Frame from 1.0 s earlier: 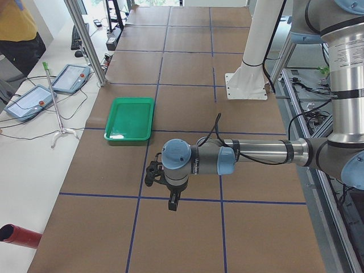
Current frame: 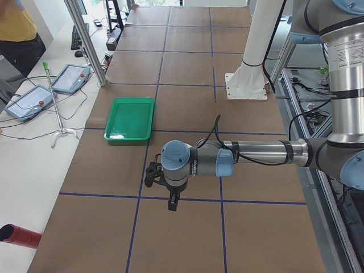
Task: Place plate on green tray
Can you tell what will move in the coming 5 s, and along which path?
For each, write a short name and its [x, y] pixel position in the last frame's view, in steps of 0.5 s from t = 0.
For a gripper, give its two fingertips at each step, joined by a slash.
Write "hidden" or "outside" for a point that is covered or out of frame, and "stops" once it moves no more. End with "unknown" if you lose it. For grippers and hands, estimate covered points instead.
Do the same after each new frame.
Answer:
white plate with yellow utensil: hidden [181, 158] [181, 158] [181, 158] [181, 158] [181, 158] [181, 158] [184, 154] [182, 147] [173, 134] [155, 123]
black robot gripper: [172, 210]/[173, 206] [175, 198]/[175, 194] [178, 192]/[179, 188] [182, 187]/[182, 182] [183, 184]/[183, 180] [182, 181]/[183, 177] [182, 178]/[182, 175] [184, 174]/[184, 171] [181, 167]/[181, 164] [172, 154]/[172, 151] [154, 140]/[155, 138]

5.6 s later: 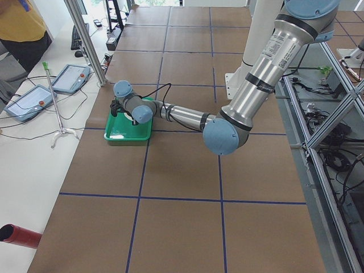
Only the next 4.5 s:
white plate with yellow utensil: [135, 110] [133, 114] [131, 118] stops
black robot gripper: [135, 125]/[135, 122] [132, 128]/[133, 126] [130, 132]/[131, 129] [132, 132]/[132, 129] [133, 131]/[134, 128] [142, 149]/[143, 145] [154, 175]/[156, 171] [166, 194]/[167, 190] [169, 201]/[170, 197] [167, 203]/[169, 198]

